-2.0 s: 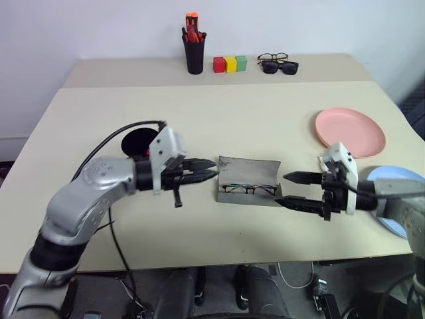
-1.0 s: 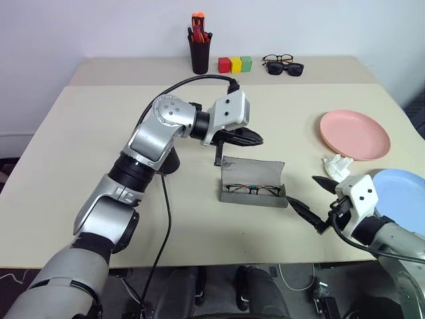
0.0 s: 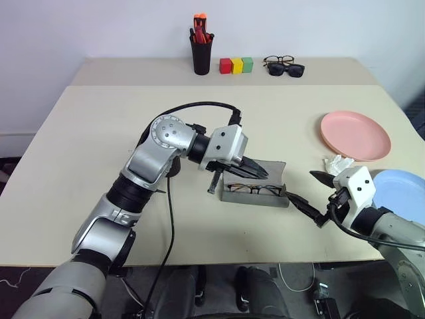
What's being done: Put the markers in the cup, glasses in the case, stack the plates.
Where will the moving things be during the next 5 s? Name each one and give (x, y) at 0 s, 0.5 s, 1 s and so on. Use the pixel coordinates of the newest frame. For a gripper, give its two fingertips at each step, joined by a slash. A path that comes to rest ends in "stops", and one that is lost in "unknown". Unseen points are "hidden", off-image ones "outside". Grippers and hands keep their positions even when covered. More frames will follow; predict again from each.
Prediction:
gray glasses case: (254, 183) (254, 183) (254, 183) (257, 183) (260, 187) (261, 193) stops
blue plate: (412, 205) (412, 205) (412, 205) (414, 206) (416, 207) (416, 207) (416, 206) (414, 206) (414, 206) (417, 205) (423, 183)
left gripper: (267, 178)/(268, 175) (278, 167)/(280, 164) (290, 149)/(292, 147) (268, 148)/(271, 146) (255, 169)/(257, 167) (259, 182)/(262, 180) (285, 180)/(288, 178) (326, 176)/(328, 166) (295, 207)/(299, 170) (298, 212)/(300, 175) (298, 211)/(298, 174)
right gripper: (284, 191)/(309, 171) (289, 191)/(316, 171) (294, 189)/(324, 171) (299, 183)/(331, 167) (304, 179)/(338, 164) (311, 181)/(346, 168) (344, 188)/(378, 175) (394, 205)/(424, 191) (383, 203)/(420, 193) (372, 206)/(400, 203) (386, 189)/(395, 186)

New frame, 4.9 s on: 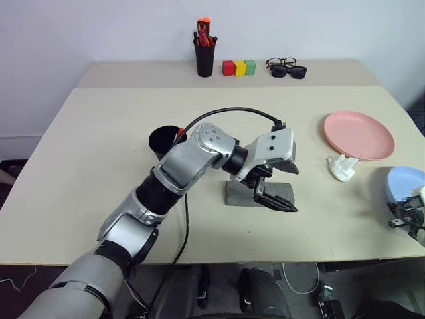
blue plate: (424, 201) (415, 113) (363, 132) (361, 134) (356, 131) stops
crumpled white tissue: (342, 167) (342, 167) (342, 167) (342, 167) (339, 163) (342, 156) (348, 147) (354, 140) stops
left gripper: (298, 211)/(299, 173) (296, 212)/(296, 175) (290, 207)/(286, 171) (289, 205)/(284, 171) (281, 201)/(276, 168) (279, 199)/(273, 165) (278, 195)/(272, 161) (286, 186)/(278, 148) (245, 122)/(225, 94) (205, 85)/(177, 61) (180, 156)/(160, 128)
right gripper: (388, 203)/(397, 200) (381, 135)/(386, 130) (341, 144)/(348, 138) (347, 137)/(371, 128) (326, 160)/(346, 150) (332, 152)/(348, 145) (343, 132)/(364, 127) (353, 113)/(386, 106) (357, 143)/(392, 135) (373, 155)/(410, 147) (371, 173)/(403, 162)

